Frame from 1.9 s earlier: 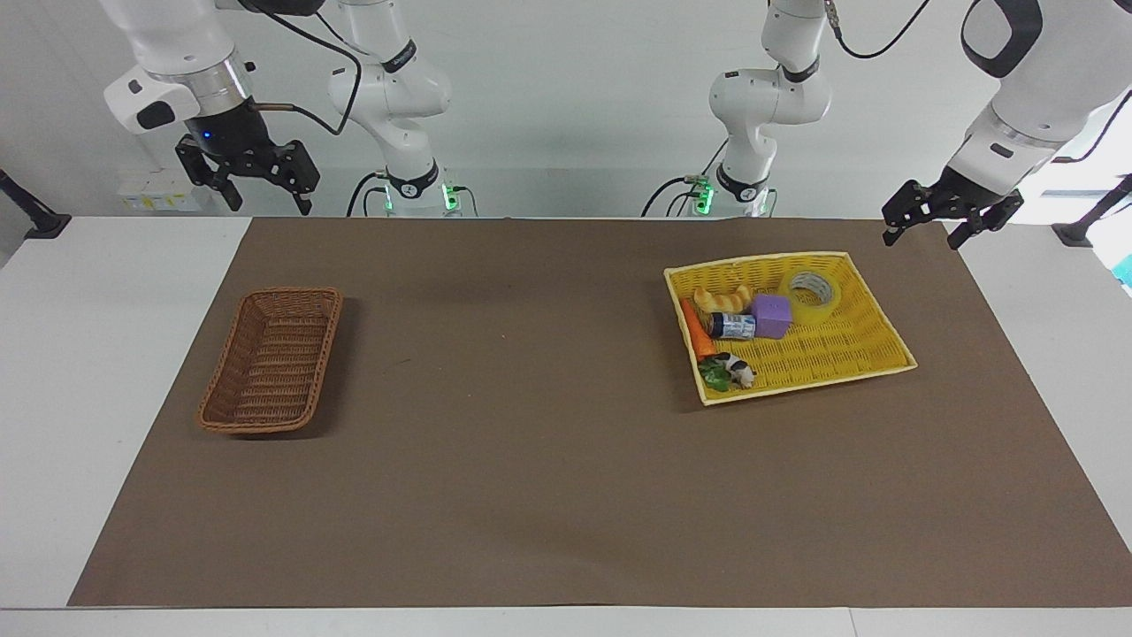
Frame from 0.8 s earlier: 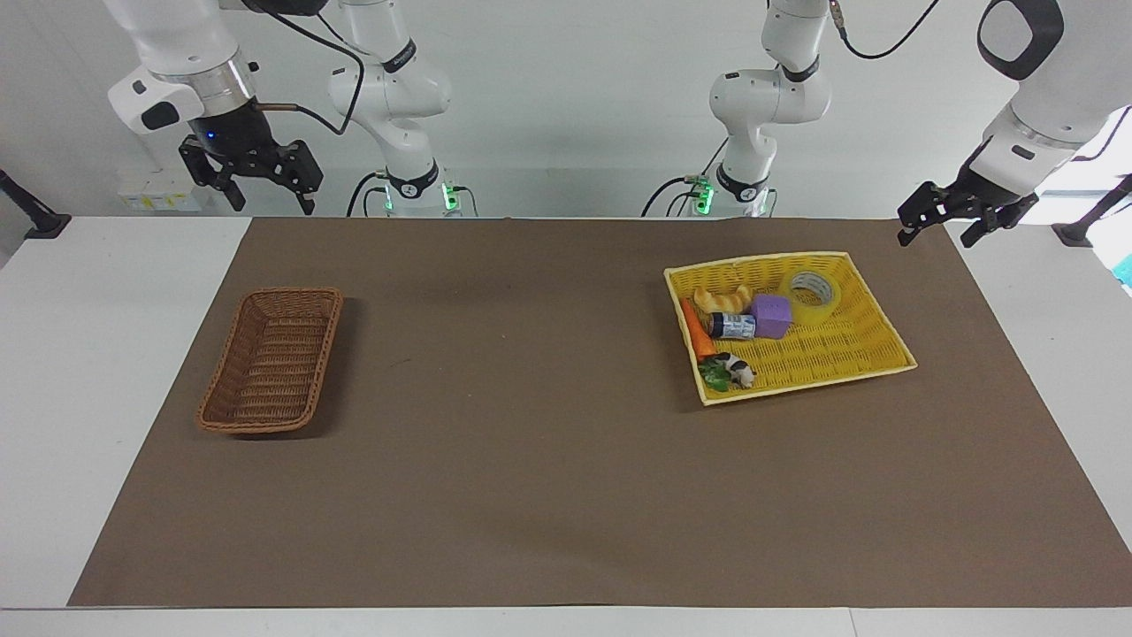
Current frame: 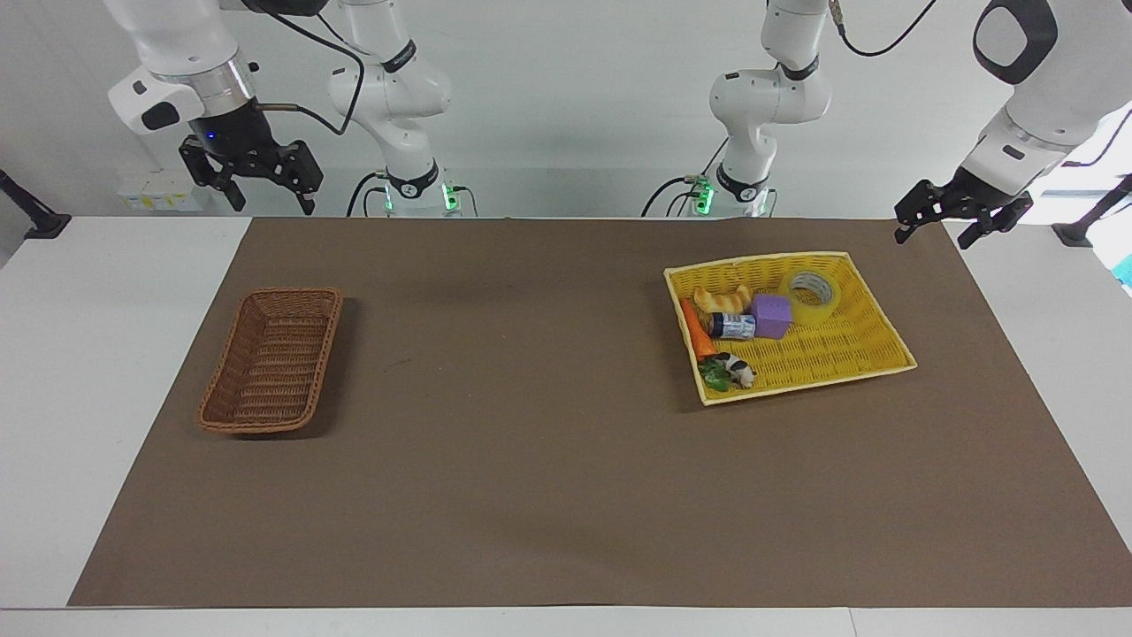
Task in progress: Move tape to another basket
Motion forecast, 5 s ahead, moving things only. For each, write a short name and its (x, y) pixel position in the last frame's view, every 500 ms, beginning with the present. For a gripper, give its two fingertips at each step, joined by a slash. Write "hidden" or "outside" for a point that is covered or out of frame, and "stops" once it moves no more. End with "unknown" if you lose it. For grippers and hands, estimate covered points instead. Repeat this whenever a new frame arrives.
yellow tape roll: (812, 296) (812, 296) (812, 296) (812, 296) (812, 296) (812, 297) (810, 299) (810, 299) (810, 294) (825, 284) (867, 268)
robot's left gripper: (902, 239)/(962, 244) (894, 244)/(952, 251) (888, 245)/(945, 253) (882, 259)/(937, 266) (851, 282)/(894, 289) (808, 306)/(844, 313) (801, 312)/(833, 319) (814, 302)/(848, 313) (827, 303)/(837, 307) (843, 290)/(853, 293) (889, 272)/(900, 273)

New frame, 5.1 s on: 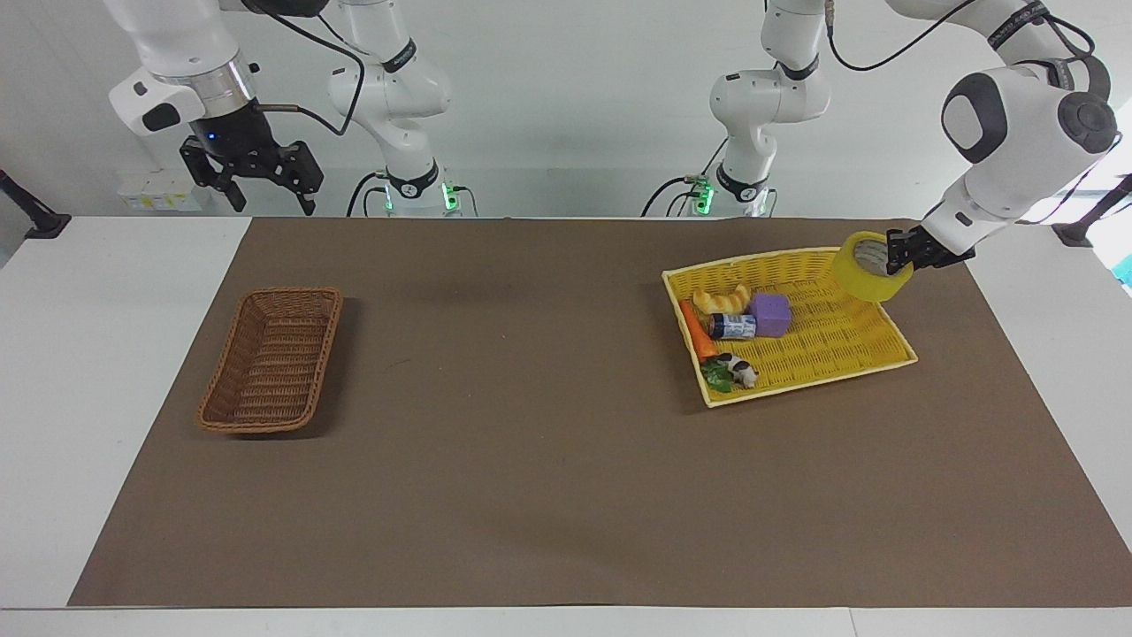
yellow tape roll: (872, 265) (891, 275) (816, 290) (699, 286) (607, 276) (563, 264) (536, 257) (524, 257) (513, 259) (457, 255) (331, 270)
robot's left gripper: (893, 271)/(905, 272) (913, 273)/(925, 271) (837, 284)/(848, 281) (716, 291)/(726, 291) (619, 284)/(628, 286) (577, 269)/(587, 272) (547, 258)/(557, 262) (544, 252)/(560, 259) (572, 213)/(610, 228) (667, 262)/(709, 262) (780, 286)/(828, 282)
robot's right gripper: (243, 207)/(308, 210) (251, 206)/(317, 208) (341, 218)/(401, 207) (447, 227)/(496, 209) (505, 250)/(549, 230) (512, 255)/(554, 233) (508, 256)/(548, 234) (526, 254)/(536, 249) (530, 251)/(530, 251) (478, 250)/(478, 250) (336, 261)/(336, 261)

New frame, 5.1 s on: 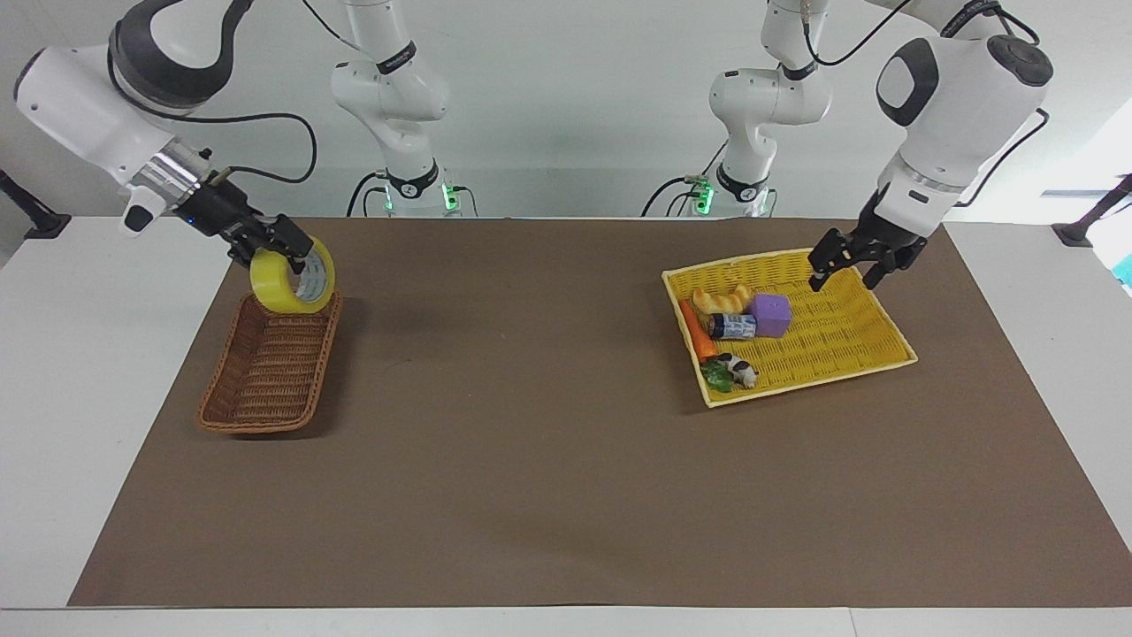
yellow tape roll: (292, 276) (236, 327) (237, 346) (248, 368) (256, 373) (280, 371) stops
robot's left gripper: (816, 288)/(866, 285) (861, 269)/(922, 268) (867, 273)/(930, 273) (895, 265)/(957, 267) stops
robot's right gripper: (311, 275)/(311, 275) (257, 322)/(257, 322) (248, 344)/(248, 344) (267, 362)/(267, 362) (266, 368)/(279, 366) (266, 364)/(317, 357) (262, 337)/(318, 337) (298, 290)/(355, 297) (350, 265)/(407, 274) (286, 214)/(346, 226) (264, 212)/(326, 220)

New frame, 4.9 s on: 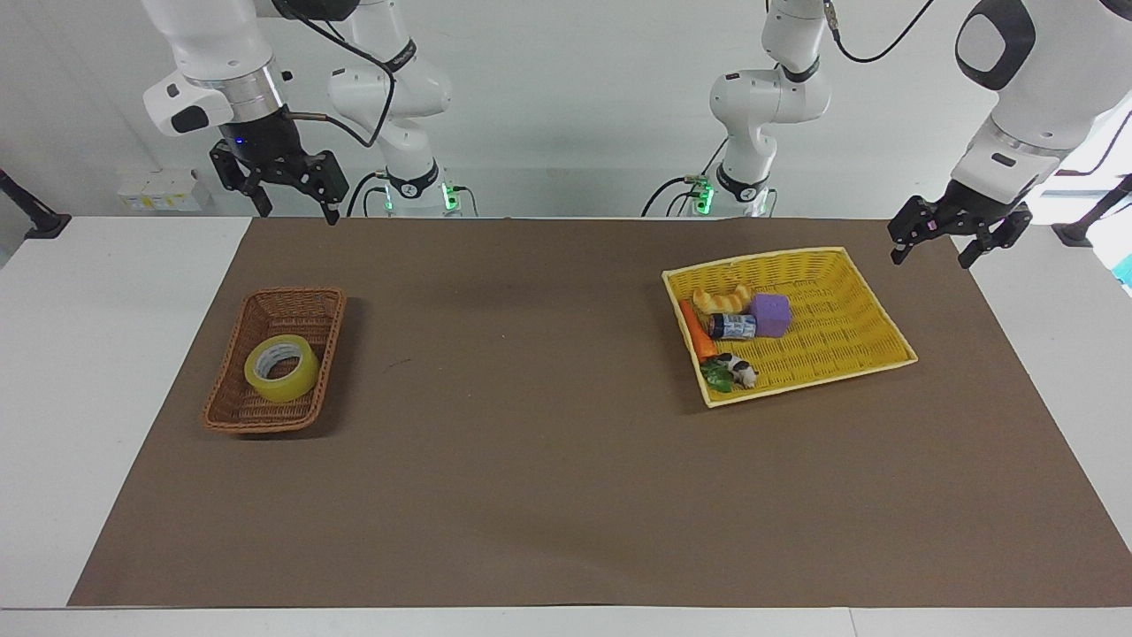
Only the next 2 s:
robot's right gripper: (269, 212)/(332, 220) (228, 210)/(288, 218) (232, 210)/(294, 218) (234, 201)/(297, 207) (237, 202)/(301, 206)

